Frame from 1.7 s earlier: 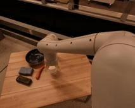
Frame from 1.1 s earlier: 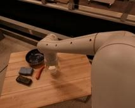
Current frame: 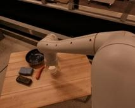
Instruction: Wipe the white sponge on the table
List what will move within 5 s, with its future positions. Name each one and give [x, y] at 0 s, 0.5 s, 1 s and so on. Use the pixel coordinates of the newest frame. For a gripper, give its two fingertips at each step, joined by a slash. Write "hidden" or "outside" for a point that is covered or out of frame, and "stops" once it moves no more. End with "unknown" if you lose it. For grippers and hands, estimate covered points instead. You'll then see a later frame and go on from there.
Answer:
robot's right gripper: [47, 71]/[61, 70] [47, 71]/[61, 70] [47, 71]/[61, 70] [47, 71]/[61, 70] [45, 68]/[58, 68] [43, 62]/[56, 61] [35, 63]/[49, 58] [25, 72]/[38, 64] [18, 74]/[31, 65] [15, 70]/[27, 61] [14, 69]/[25, 59]

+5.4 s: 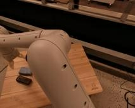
robot's right gripper: [15, 69]/[25, 59] [14, 67]/[25, 58] [18, 66]/[27, 56] [15, 67]/[26, 58] [16, 70]/[26, 61] [17, 72]/[26, 63] [17, 74]/[27, 65] [18, 74]/[28, 65] [21, 73]/[30, 65] [22, 73]/[31, 66] [21, 75]/[31, 67]

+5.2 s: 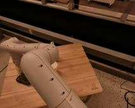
robot's right gripper: [21, 75]/[30, 67] [21, 75]/[30, 67] [19, 75]/[28, 67] [18, 74]/[26, 65] [17, 74]/[25, 64] [15, 74]/[22, 64] [19, 73]/[26, 64] [21, 73]/[27, 64] [22, 74]/[29, 65] [22, 75]/[27, 68] [23, 72]/[24, 70]

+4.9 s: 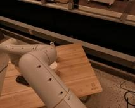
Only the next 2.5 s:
robot's right gripper: [23, 72]/[25, 70] [19, 72]/[20, 71] [13, 74]/[14, 73] [12, 72]/[13, 71] stops

